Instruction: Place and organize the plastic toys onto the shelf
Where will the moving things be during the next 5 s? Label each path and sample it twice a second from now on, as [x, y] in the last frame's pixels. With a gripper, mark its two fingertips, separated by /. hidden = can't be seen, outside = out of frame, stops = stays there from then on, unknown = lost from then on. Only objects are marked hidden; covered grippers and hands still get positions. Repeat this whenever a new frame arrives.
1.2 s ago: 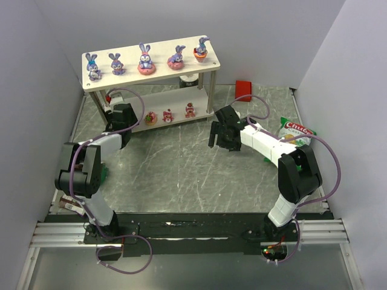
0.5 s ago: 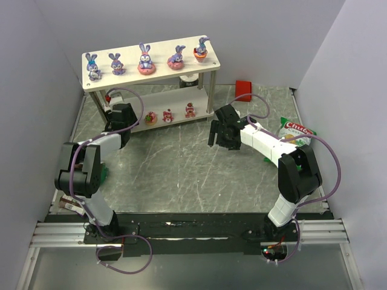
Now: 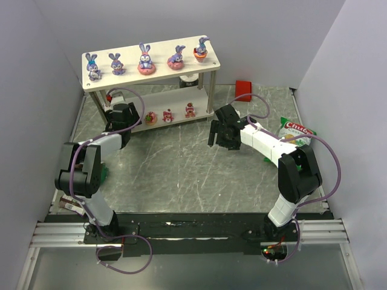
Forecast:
robot's left gripper: [121, 121]/[135, 116] [121, 122]/[137, 117] [115, 125]/[133, 118] [116, 127]/[130, 121] [119, 128]/[131, 122] [119, 127]/[130, 123] [119, 128]/[129, 123] [118, 127]/[130, 122] [117, 126]/[131, 120] [118, 131]/[135, 122] [115, 140]/[133, 131]
robot's right gripper: [211, 145]/[229, 148] [211, 145]/[228, 148] [210, 145]/[227, 148] [211, 146]/[227, 149] [211, 146]/[228, 149] [211, 146]/[228, 149] [211, 146]/[227, 149] [211, 146]/[227, 149] [211, 146]/[227, 149] [210, 145]/[226, 149] [213, 138]/[230, 141]

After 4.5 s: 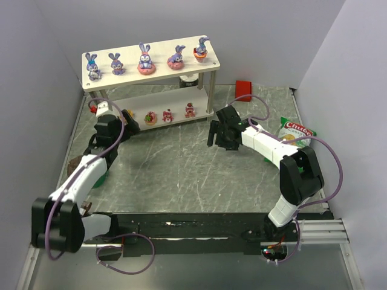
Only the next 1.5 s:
robot's left gripper: [119, 132]/[136, 123] [114, 141]/[132, 132] [109, 147]/[127, 137] [108, 147]/[126, 137]
robot's right gripper: [210, 145]/[226, 148] [213, 137]/[231, 140] [221, 132]/[239, 135] [222, 135]/[240, 137]

